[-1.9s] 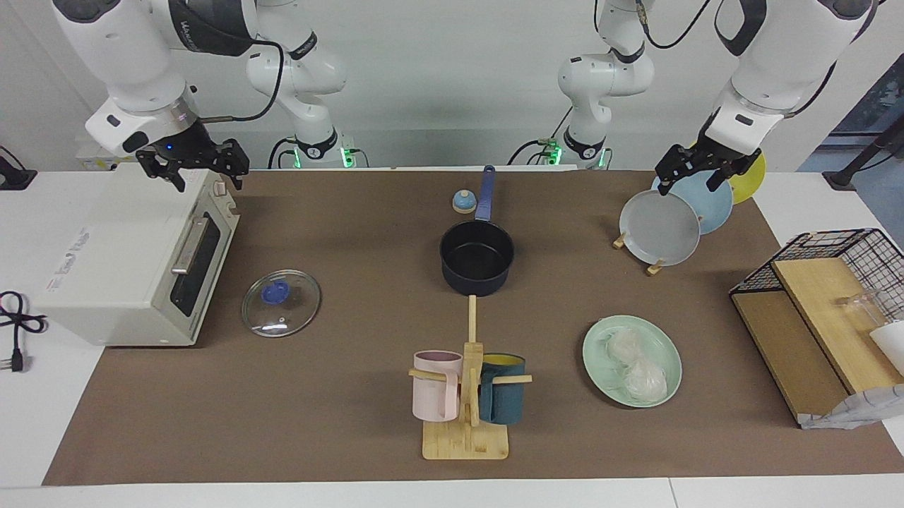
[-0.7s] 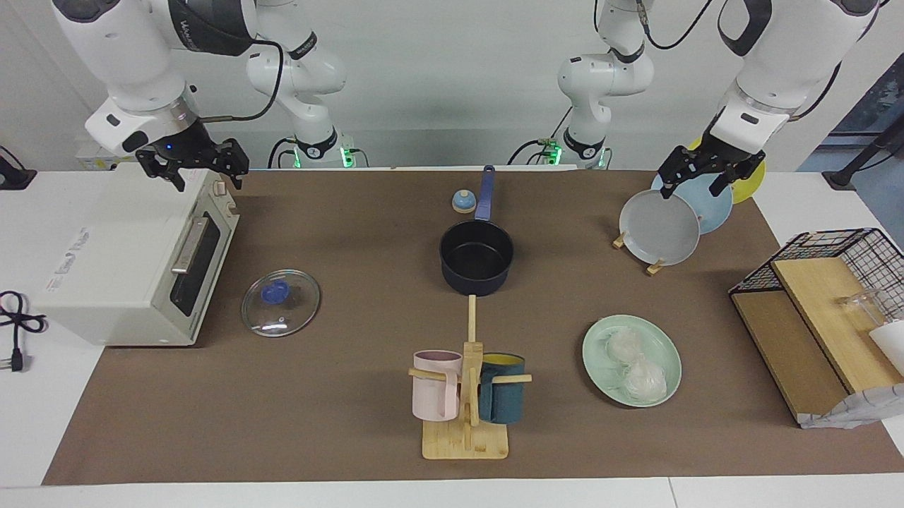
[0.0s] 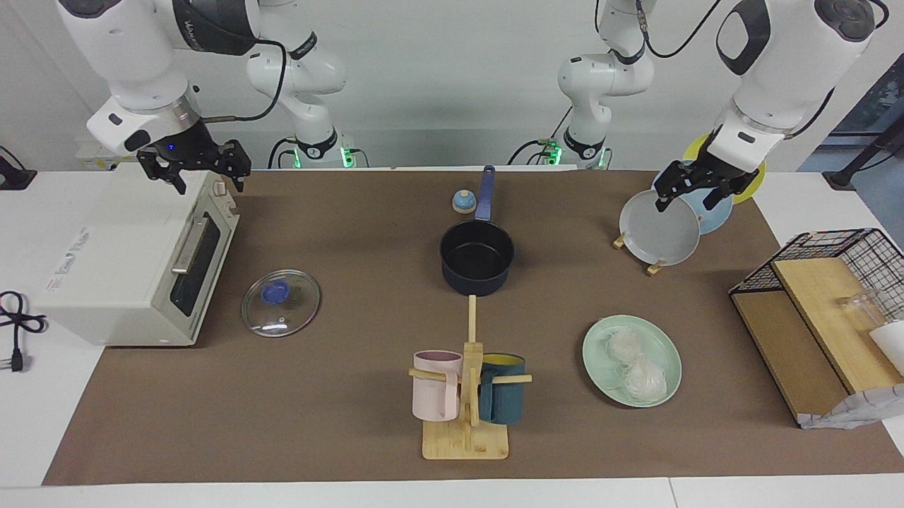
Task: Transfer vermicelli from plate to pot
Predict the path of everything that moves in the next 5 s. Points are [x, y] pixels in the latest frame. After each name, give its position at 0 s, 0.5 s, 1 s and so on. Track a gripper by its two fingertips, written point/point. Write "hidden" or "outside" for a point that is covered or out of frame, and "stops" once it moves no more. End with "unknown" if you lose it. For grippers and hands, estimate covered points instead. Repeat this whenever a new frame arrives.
white vermicelli bundle: [637, 367] [637, 367] [637, 367] [637, 367] [637, 367] [638, 367] [641, 367] [643, 326] [615, 256] [514, 237] [481, 249]
robot's left gripper: [663, 209]/[707, 206] [661, 227]/[704, 224] [645, 313]/[684, 308] [630, 357]/[668, 354] [623, 355]/[661, 352] [626, 357]/[655, 355] [632, 358]/[642, 358] [634, 306]/[643, 305] [566, 212]/[575, 211] [476, 212]/[484, 212] [472, 243]/[479, 242]
robot's right gripper: [186, 192]/[239, 190] [190, 200]/[243, 197] [224, 264]/[272, 257] [258, 297]/[300, 289] [255, 295]/[297, 284] [259, 300]/[299, 290] [259, 302]/[298, 291] [259, 305]/[298, 294] [266, 305]/[295, 296] [264, 303]/[293, 295] [271, 287]/[303, 280]

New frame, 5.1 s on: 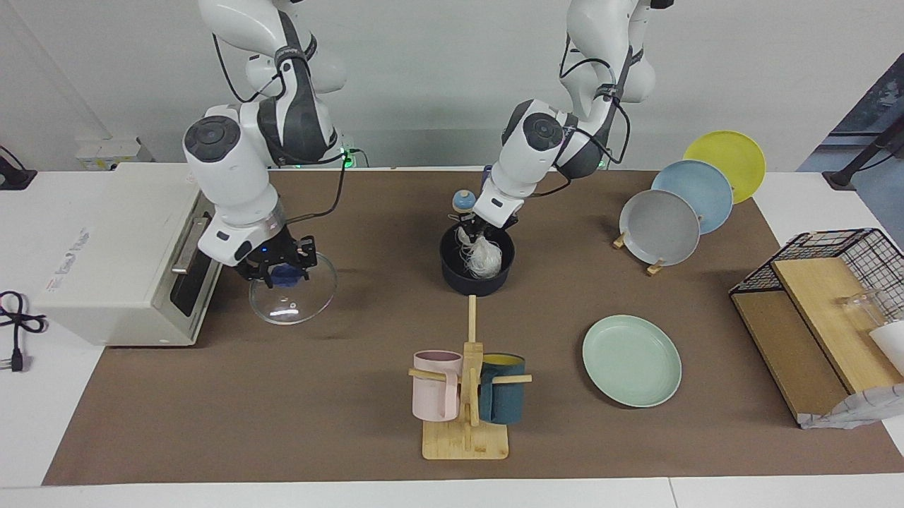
glass lid with blue knob: [291, 288] [363, 266] [406, 249] [437, 248] [467, 249] [479, 250] stops
robot's left gripper: [471, 246]/[478, 245] [468, 253]/[485, 252] [549, 218]/[589, 218] [629, 208]/[673, 207] [642, 207]/[686, 205] [657, 192]/[704, 188] [652, 194]/[698, 191] [654, 191]/[701, 187] stops
robot's right gripper: [286, 281]/[318, 274] [356, 259]/[388, 253] [392, 243]/[423, 238] [444, 235]/[473, 230] [470, 244]/[498, 241] [469, 247]/[497, 244] [466, 249]/[494, 246] [467, 247]/[495, 245] [467, 244]/[494, 243] stops

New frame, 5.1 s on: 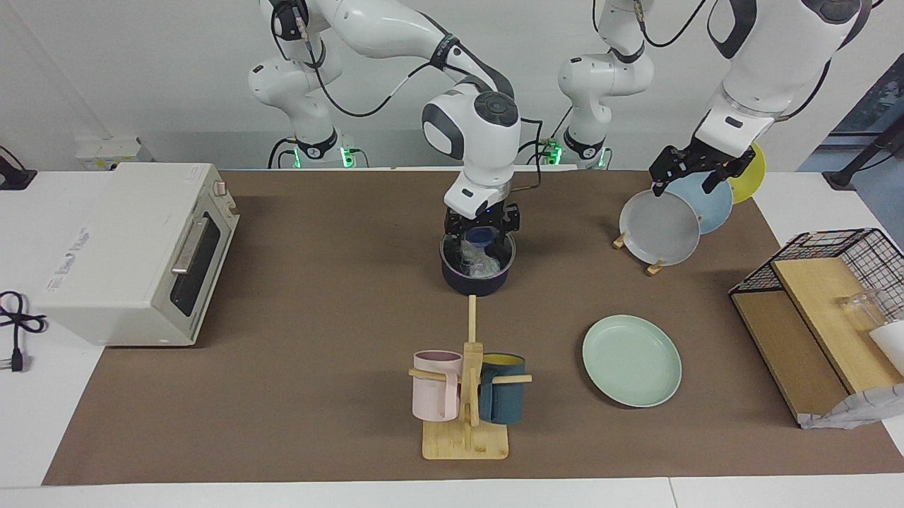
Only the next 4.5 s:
robot's right gripper: [459, 246]/[499, 244] [373, 234]/[420, 232] [260, 202]/[310, 204] [220, 202]/[270, 206] [198, 186]/[249, 189] [190, 186]/[240, 189] [186, 183]/[236, 185] [183, 180]/[234, 181] [181, 188]/[232, 189] [183, 189]/[234, 189]

